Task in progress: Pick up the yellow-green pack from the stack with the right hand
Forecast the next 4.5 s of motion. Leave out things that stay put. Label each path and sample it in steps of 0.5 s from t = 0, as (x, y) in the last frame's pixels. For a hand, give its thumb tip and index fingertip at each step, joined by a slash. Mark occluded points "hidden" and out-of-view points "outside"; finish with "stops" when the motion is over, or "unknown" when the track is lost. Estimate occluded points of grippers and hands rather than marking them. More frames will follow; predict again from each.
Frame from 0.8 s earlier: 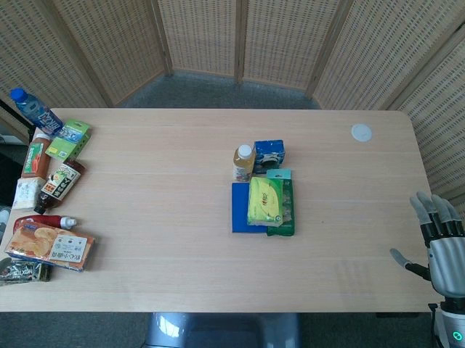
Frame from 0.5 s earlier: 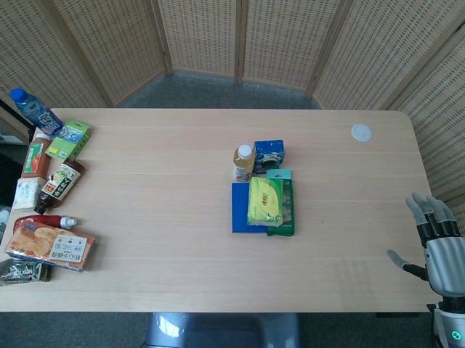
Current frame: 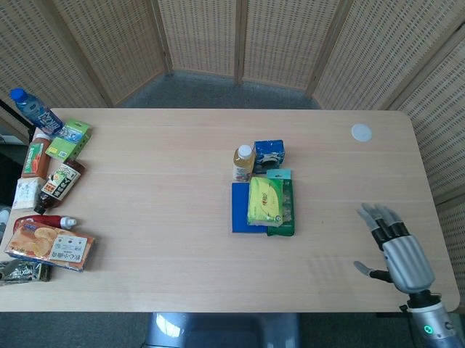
yellow-green pack: (265, 202) (265, 202) (265, 202) (265, 202) (265, 202) (267, 201) (269, 199) (272, 197) (273, 192) (269, 178)
right robot hand: (356, 263)/(359, 210) (311, 256)/(298, 206) (271, 248)/(255, 200) (250, 237)/(243, 185) (247, 229)/(247, 178) (254, 224)/(255, 175) (260, 223)/(262, 176) (263, 221)/(267, 178) (265, 216)/(270, 175) (262, 205)/(267, 159)

